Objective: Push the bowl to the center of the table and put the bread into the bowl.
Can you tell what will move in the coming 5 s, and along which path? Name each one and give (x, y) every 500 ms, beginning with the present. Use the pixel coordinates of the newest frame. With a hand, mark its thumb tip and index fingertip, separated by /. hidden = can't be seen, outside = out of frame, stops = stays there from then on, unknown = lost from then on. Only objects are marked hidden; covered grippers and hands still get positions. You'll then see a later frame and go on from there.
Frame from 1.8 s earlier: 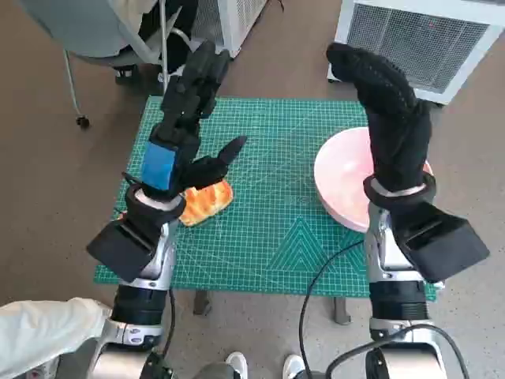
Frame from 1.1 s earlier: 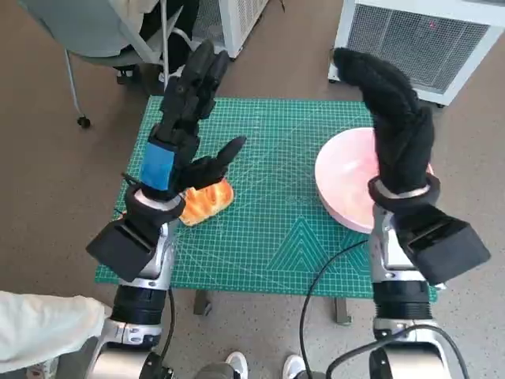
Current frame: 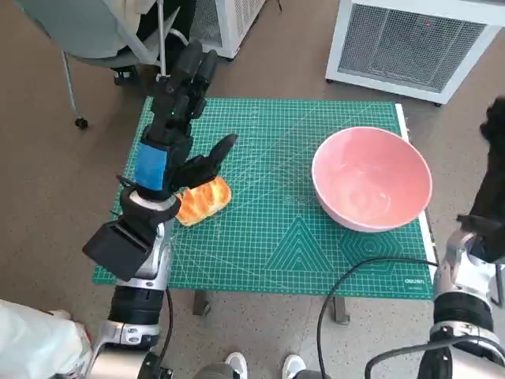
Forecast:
pink bowl: (373, 180) (373, 180) (358, 180) (339, 179) (313, 178) (296, 176) stops
left robot hand: (236, 135)/(198, 42) (234, 134)/(195, 41) (229, 134)/(191, 42) (224, 135)/(187, 44) (218, 139)/(181, 49) (207, 143)/(175, 56) (186, 149)/(167, 69) (172, 162)/(162, 89) (182, 193)/(187, 129) (190, 208)/(199, 148) (195, 214)/(205, 157)
right robot hand: (503, 147)/(498, 101) (503, 167)/(477, 137) (473, 158)/(441, 142) (444, 147)/(410, 140) (421, 131)/(387, 125) (408, 113)/(373, 107) (411, 90)/(377, 82) (414, 87)/(341, 44) (402, 108)/(313, 60) (399, 116)/(311, 68) (400, 118)/(314, 70)

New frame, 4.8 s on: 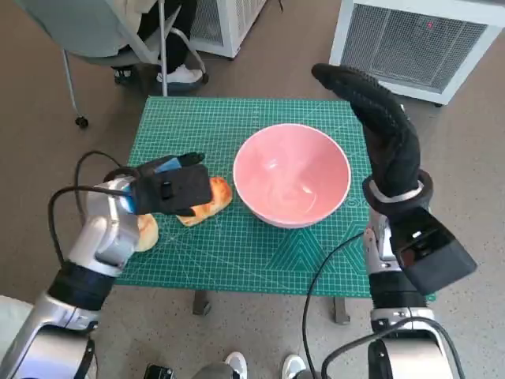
oblong golden bread: (203, 201) (203, 198) (202, 195) (200, 187) (191, 143) (235, 111) (282, 134) (293, 172) (290, 183) stops
left robot hand: (194, 214)/(204, 156) (196, 213)/(208, 159) (197, 212)/(213, 163) (198, 207)/(214, 161) (191, 166)/(206, 111) (235, 138)/(256, 77) (279, 158)/(304, 104) (280, 180)/(310, 131) (269, 188)/(303, 122) (210, 193)/(242, 106) (125, 221)/(152, 131)
right robot hand: (399, 118)/(313, 69) (400, 118)/(315, 71) (401, 119)/(316, 72) (402, 120)/(318, 73) (403, 120)/(319, 72) (407, 123)/(323, 75) (412, 127)/(330, 78) (417, 128)/(336, 77) (417, 130)/(338, 78) (417, 131)/(336, 80) (416, 132)/(334, 82)

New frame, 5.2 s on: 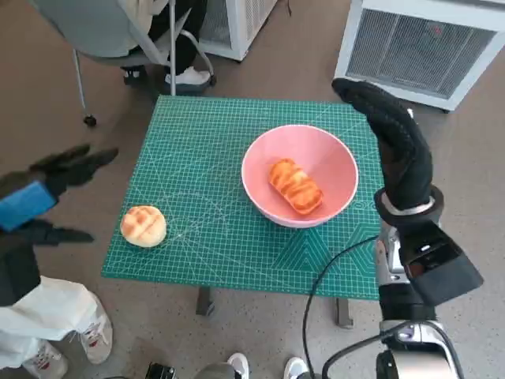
round bread bun: (138, 229) (138, 229) (138, 229) (138, 229) (138, 229) (131, 223) (144, 191) (211, 168) (279, 146) (295, 168) (297, 196)
left robot hand: (93, 238)/(118, 151) (100, 256)/(124, 178) (120, 262)/(143, 193) (128, 257)/(151, 198) (135, 251)/(158, 201) (129, 245)/(149, 205) (138, 216)/(158, 169) (206, 192)/(229, 146) (273, 168)/(301, 122) (284, 169)/(316, 120) (284, 173)/(317, 116)
right robot hand: (414, 133)/(333, 84) (412, 133)/(331, 85) (413, 133)/(331, 84) (414, 132)/(333, 83) (417, 132)/(335, 83) (417, 132)/(335, 83) (415, 133)/(333, 85) (417, 132)/(334, 83) (419, 131)/(336, 80) (421, 130)/(339, 79) (423, 129)/(342, 78)

